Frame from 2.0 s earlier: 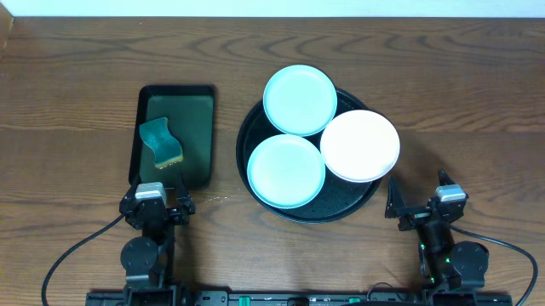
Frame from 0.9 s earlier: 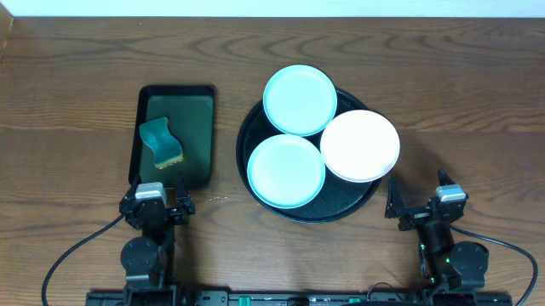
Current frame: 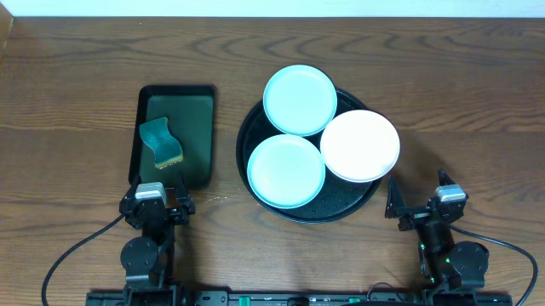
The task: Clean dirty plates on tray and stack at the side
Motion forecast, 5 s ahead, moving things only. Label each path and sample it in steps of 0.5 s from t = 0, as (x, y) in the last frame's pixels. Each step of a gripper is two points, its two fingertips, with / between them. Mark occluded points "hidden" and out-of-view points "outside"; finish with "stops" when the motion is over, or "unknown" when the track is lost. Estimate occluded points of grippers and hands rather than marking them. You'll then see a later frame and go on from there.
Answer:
robot's left gripper: (145, 169)/(184, 168) (174, 172)/(217, 198) (160, 107)/(203, 120) (142, 84)/(177, 76) (154, 111)/(184, 100) (147, 138)/(174, 124) (150, 134)/(177, 119) (150, 136)/(177, 122) (163, 134)/(165, 132) (152, 144)/(180, 129) (161, 132)/(163, 131)

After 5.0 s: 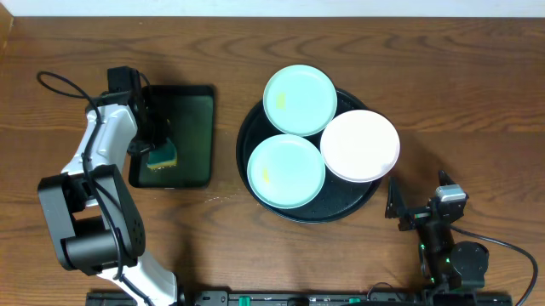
green and yellow sponge: (160, 144) (160, 144) (159, 137) (158, 124) (161, 121) (160, 117) (165, 111) (192, 113) (285, 157) (287, 161) (289, 164)
robot's left gripper: (161, 132)/(163, 131) (148, 143)/(177, 128) (163, 138)/(169, 136) (158, 118)/(162, 116) (160, 107)/(163, 105) (154, 104)/(158, 102) (172, 144)/(176, 142) (201, 99)/(205, 98) (297, 156)/(301, 155) (301, 167)/(305, 166) (288, 163)/(312, 157)

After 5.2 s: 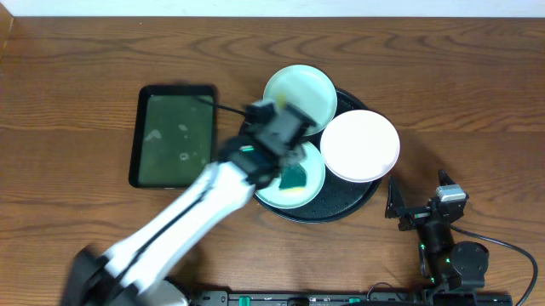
robot's left gripper: (277, 145)/(303, 137) (181, 143)/(212, 124) (174, 148)/(205, 127) stops
robot's right gripper: (392, 177)/(437, 171) (405, 175)/(456, 159) (461, 159)/(542, 141) (364, 106)/(404, 95) (321, 137)/(342, 136) (305, 154)/(324, 149) (310, 167)/(325, 164) (309, 174)/(325, 172) (305, 167)/(322, 162) (304, 156)/(323, 151) (309, 159)/(318, 157)

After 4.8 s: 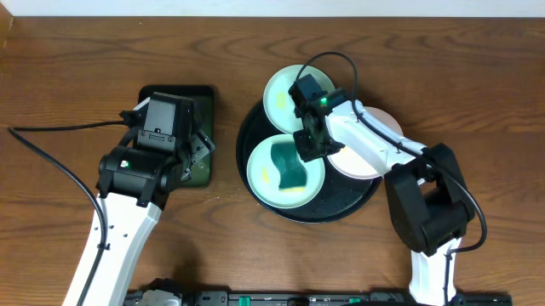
green and yellow sponge: (290, 166) (283, 161) (281, 160) (278, 163) (276, 164) (276, 164) (276, 164) (272, 164) (268, 165) (254, 156) (248, 151)
mint green plate: (286, 171) (280, 166) (277, 165) (273, 167) (272, 167) (272, 167) (272, 167) (270, 167) (267, 167) (267, 167) (269, 172)
white plate: (364, 143) (361, 153) (359, 155) (354, 153) (352, 152) (352, 152) (352, 152) (350, 156) (349, 159) (348, 162) (349, 157)
round black tray: (310, 153) (309, 154) (308, 154) (304, 154) (302, 155) (302, 155) (302, 155) (301, 155) stops
robot's left gripper: (175, 147)/(206, 127) (206, 143)/(231, 131) (248, 148)/(272, 146) (267, 155)/(290, 159) (271, 152)/(294, 152) (268, 156)/(289, 156) (275, 161)/(296, 161) (277, 162)/(292, 162) (279, 163)/(282, 163) (246, 154)/(249, 154) (254, 141)/(257, 140)
robot's right gripper: (306, 156)/(320, 152) (313, 157)/(313, 157) (311, 157)/(311, 157) (305, 157)/(305, 157) (304, 157)/(304, 157) (304, 157)/(304, 157) stops

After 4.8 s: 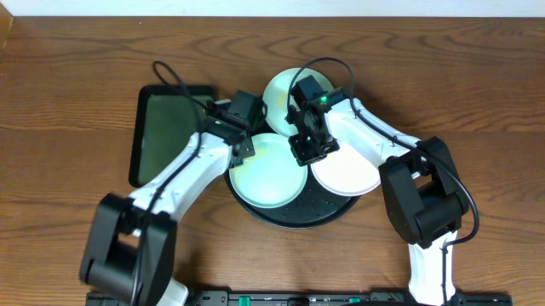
green and yellow sponge: (244, 143) (256, 164) (247, 166) (208, 149) (182, 142) (171, 144) (162, 146) stops
mint green plate: (268, 170) (271, 174) (270, 173) (271, 170) (277, 160) (286, 145) (292, 131) (301, 120) (385, 85) (434, 99) (428, 111)
robot's left gripper: (234, 141)/(237, 141) (273, 162)/(276, 162) (250, 167)/(252, 167) (221, 138)/(224, 137) (170, 128)/(172, 126) (157, 133)/(159, 132) stops
robot's right gripper: (304, 162)/(304, 162) (305, 161)/(305, 161) (303, 161)/(303, 161) (304, 160)/(304, 160) (315, 114)/(315, 114) (299, 87)/(299, 87) (292, 104)/(292, 104) (306, 94)/(306, 94) (433, 73)/(433, 73) (471, 109)/(471, 109) (454, 112)/(472, 122)

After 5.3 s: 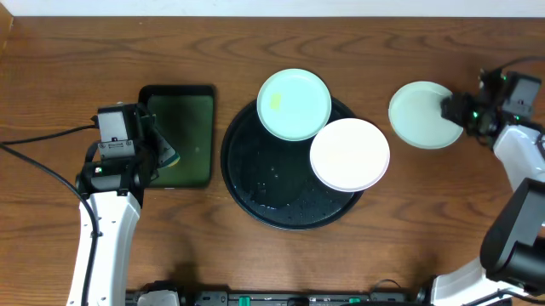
green and yellow sponge: (162, 146) (163, 146) (165, 148) (165, 148) (165, 148) (172, 141) (180, 134) (184, 131) (188, 127) (202, 129) (258, 150)
mint green plate: (294, 105) (294, 105) (294, 105) (294, 105) (275, 113) (269, 135) (262, 157) stops
robot's left gripper: (157, 135)/(160, 133) (158, 135)/(160, 134) (160, 137)/(163, 136) (160, 137)/(162, 136) (161, 137)/(163, 135) (170, 132)/(173, 131) (178, 124)/(180, 123) (185, 135)/(187, 134) (182, 128)/(184, 127) (209, 119)/(211, 118) (266, 144)/(268, 143)
robot's right gripper: (442, 98)/(460, 106) (354, 70)/(376, 71) (319, 97)/(337, 97) (328, 98)/(329, 98) (310, 105)/(310, 105) (305, 127)/(305, 127) (296, 147)/(296, 147) stops

